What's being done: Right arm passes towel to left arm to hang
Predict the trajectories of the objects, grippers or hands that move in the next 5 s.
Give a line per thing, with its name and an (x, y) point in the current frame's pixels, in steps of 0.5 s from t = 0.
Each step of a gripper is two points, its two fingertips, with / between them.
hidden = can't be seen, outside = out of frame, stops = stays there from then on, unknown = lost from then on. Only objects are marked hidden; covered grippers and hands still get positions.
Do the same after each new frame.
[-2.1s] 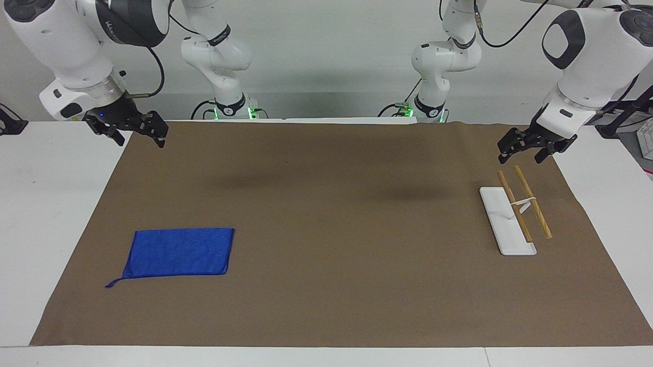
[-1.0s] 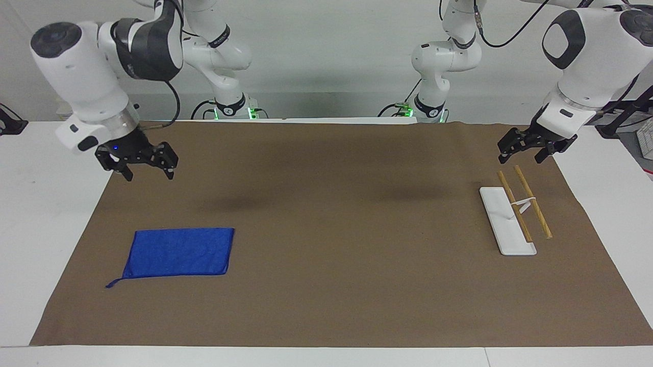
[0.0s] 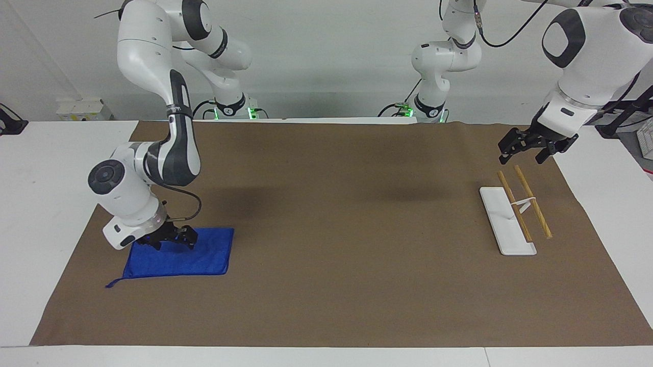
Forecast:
blue towel: (180, 252) (180, 252) (180, 252) (180, 251) (198, 245) (264, 227) (340, 207) (387, 201) (401, 199) stops
robot's left gripper: (505, 161)/(539, 160) (506, 163)/(539, 160) (506, 163)/(539, 160) (506, 163)/(539, 160) (505, 163)/(539, 161) (506, 164)/(538, 160) (510, 181)/(518, 164) (494, 211)/(484, 186) (475, 220)/(463, 194) (453, 217)/(442, 190) (438, 217)/(428, 189)
robot's right gripper: (163, 250)/(194, 249) (169, 254)/(196, 253) (171, 253)/(197, 250) (178, 253)/(190, 252) (190, 242)/(192, 242) (269, 221)/(271, 221) (342, 204)/(343, 204) (387, 197)/(388, 198) (399, 195)/(399, 196) stops

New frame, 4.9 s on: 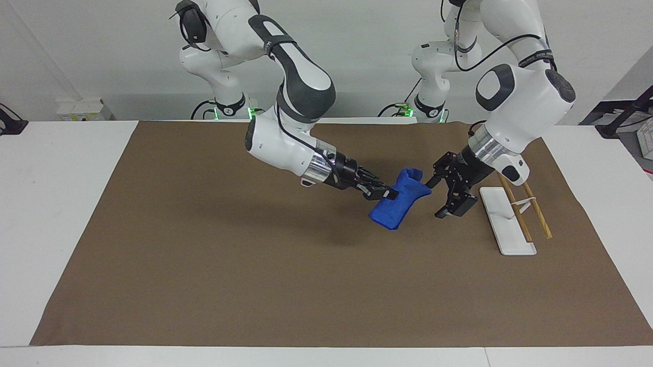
blue towel: (401, 199) (401, 199) (400, 199) (399, 201) (401, 204) (420, 213) (476, 241) (509, 236) (519, 228) (532, 216) (542, 213)
robot's left gripper: (440, 216)/(430, 189) (434, 217)/(424, 189) (423, 219)/(412, 192) (413, 215)/(410, 205) (415, 213)/(415, 212) (434, 220)/(434, 219) (488, 228)/(487, 227) (548, 227)/(547, 226) (537, 215)/(535, 215) (562, 202)/(561, 202) (582, 196)/(581, 196)
robot's right gripper: (398, 195)/(399, 196) (398, 195)/(399, 196) (398, 195)/(399, 196) (398, 195)/(399, 196) (399, 195)/(399, 196) (398, 193)/(401, 197) (348, 199)/(370, 207) (215, 196)/(249, 201) (137, 140)/(175, 147) (108, 130)/(148, 133) (114, 133)/(155, 134)

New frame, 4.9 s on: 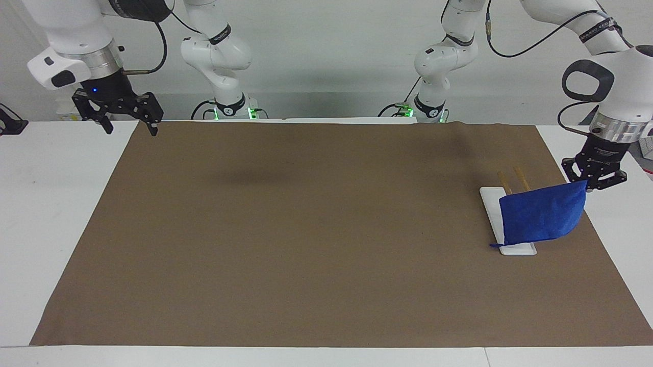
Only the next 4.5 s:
blue towel: (542, 213) (540, 213) (535, 214) (532, 215) (529, 217) (524, 221) stops
robot's left gripper: (581, 197)/(580, 196) (579, 195)/(577, 195) (574, 194)/(573, 194) (567, 194)/(566, 193) (569, 196)/(567, 195) (587, 199)/(559, 188) (584, 202)/(556, 181) (517, 201)/(516, 178) (499, 172)/(522, 161) (500, 152)/(533, 150)
robot's right gripper: (112, 133)/(153, 135) (120, 132)/(160, 133) (124, 128)/(163, 129) stops

